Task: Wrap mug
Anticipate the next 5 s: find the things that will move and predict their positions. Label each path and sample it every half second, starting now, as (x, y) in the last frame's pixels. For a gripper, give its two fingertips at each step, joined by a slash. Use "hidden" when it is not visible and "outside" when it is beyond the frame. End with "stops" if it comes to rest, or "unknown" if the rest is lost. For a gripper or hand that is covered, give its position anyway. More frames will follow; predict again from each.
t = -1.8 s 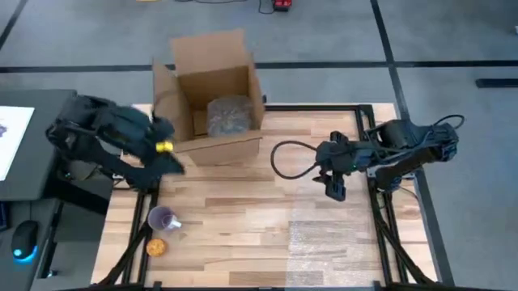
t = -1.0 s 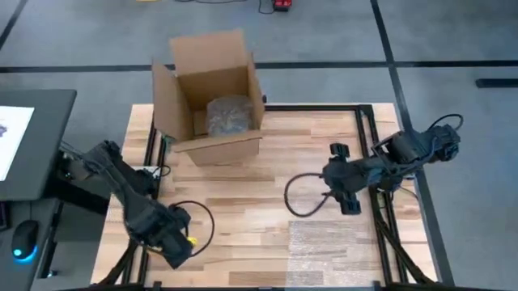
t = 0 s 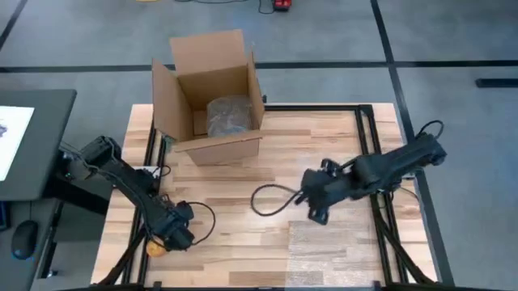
purple mug: hidden hidden (208, 213) (230, 200) (244, 196) hidden hidden hidden hidden hidden (292, 214)
clear bubble wrap sheet: (325, 213) (312, 212) (299, 211) stops
left gripper: (164, 226)/(171, 218) (183, 224)/(188, 216) (201, 221)/(205, 214) (221, 208)/(224, 200) (235, 203)/(237, 196) (255, 206)/(257, 199) (273, 210)/(275, 202) (280, 215)/(283, 208) (283, 219)/(287, 210) (280, 220)/(285, 208) (276, 224)/(278, 211)
right gripper: (312, 199)/(314, 182) (293, 198)/(293, 187) (274, 197)/(271, 192) (301, 224)/(296, 212) (285, 200)/(282, 194) (322, 198)/(323, 190) (351, 197)/(355, 187) (344, 197)/(349, 186) (333, 200)/(338, 187) (314, 215)/(319, 200) (302, 224)/(307, 212)

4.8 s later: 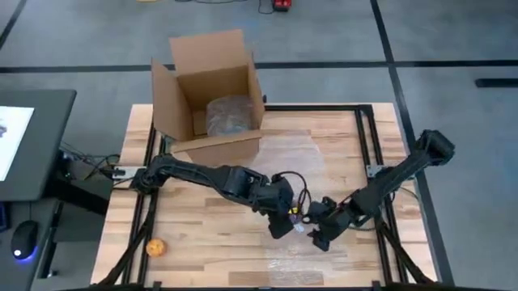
purple mug: (291, 217) (295, 211) (299, 206) (299, 205) (298, 208) (297, 211) stops
left gripper: (278, 221)/(282, 208) (272, 229)/(272, 217) (265, 236)/(261, 226) (256, 243)/(248, 235) (257, 237)/(250, 229) (257, 234)/(251, 227) stops
right gripper: (302, 226)/(307, 213) (302, 221)/(306, 211) (302, 216)/(306, 210) (302, 216)/(306, 211) (301, 218)/(305, 213) (301, 221)/(305, 216) (305, 226)/(312, 215) (321, 238)/(329, 224) (327, 275)/(337, 264) (323, 266)/(332, 257) (318, 246)/(323, 238)

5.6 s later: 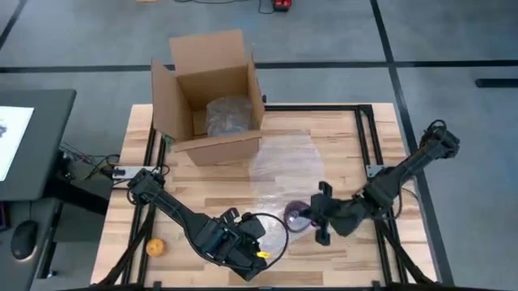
purple mug: (298, 213) (298, 213) (298, 213) (298, 213) (298, 213) (298, 213) (298, 213) (295, 214) (301, 222) (313, 235) (315, 232)
right gripper: (311, 221)/(312, 215) (309, 217)/(312, 206) (315, 231)/(320, 219) (323, 250)/(329, 238) (322, 254)/(331, 242) (311, 235)/(319, 223) (303, 225)/(311, 213) (299, 224)/(304, 217) (306, 231)/(310, 226) (318, 243)/(322, 238) (321, 240)/(325, 235)

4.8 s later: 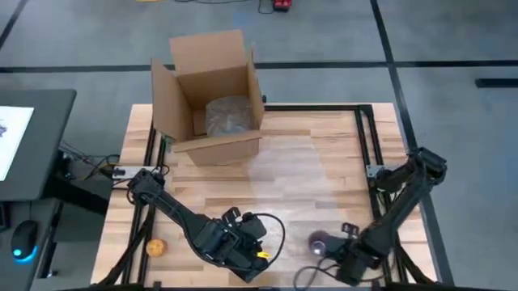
purple mug: (321, 243) (308, 214) (302, 224) (298, 215) stops
left gripper: (260, 229)/(253, 222) (261, 227)/(255, 221) (261, 227)/(254, 221) (261, 227)/(254, 221) (259, 230)/(252, 223) (257, 232)/(251, 225) (251, 241)/(244, 235) (240, 255)/(232, 250) (238, 258)/(230, 253) (238, 254)/(230, 249) (238, 253)/(230, 248)
right gripper: (326, 251)/(330, 246) (312, 224)/(316, 219) (307, 233)/(311, 228) (303, 224)/(307, 219) (315, 250)/(322, 243) (327, 275)/(336, 266) outside outside outside (293, 278)/(298, 278) (281, 239)/(285, 238)

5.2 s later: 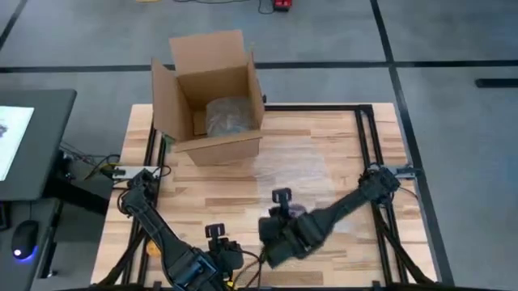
purple mug: (296, 216) hidden (290, 215) (289, 216) (289, 214) (288, 211) stops
clear bubble wrap sheet: (299, 200) (307, 197) (313, 204) (314, 208) stops
left gripper: (238, 252)/(230, 247) (230, 257)/(222, 253) (228, 259)/(220, 255) (228, 258)/(220, 254) (229, 256)/(221, 251) (236, 249)/(228, 244) (243, 241)/(236, 235) (249, 231)/(243, 225) (250, 225)/(243, 219) stops
right gripper: (276, 223)/(280, 221) (264, 197)/(267, 195) (269, 194)/(272, 191) (278, 199)/(281, 194) (289, 194)/(292, 188) (294, 190)/(297, 183) (300, 184)/(303, 176) (316, 178)/(316, 169) (310, 190)/(310, 182) (299, 201)/(299, 194) (295, 205)/(295, 199)

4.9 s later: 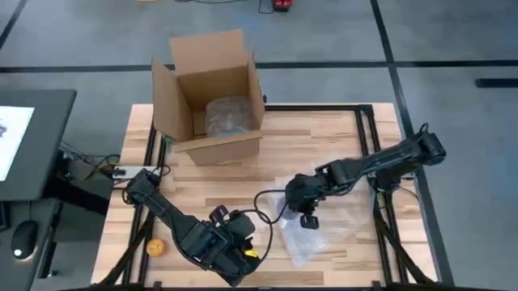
purple mug: (288, 209) (288, 209) hidden hidden hidden hidden hidden hidden hidden (298, 202) hidden
clear bubble wrap sheet: (316, 209) (316, 209) (318, 208) (320, 209) (322, 209) (323, 209) (325, 209) stops
right gripper: (296, 204)/(296, 197) (291, 210)/(291, 204) (289, 209)/(289, 202) (286, 209)/(286, 202) (288, 207)/(288, 200) (289, 205)/(289, 198) (291, 203)/(291, 196) (292, 205)/(292, 198) (293, 205)/(293, 198) (297, 196)/(297, 188) (291, 202)/(290, 195)

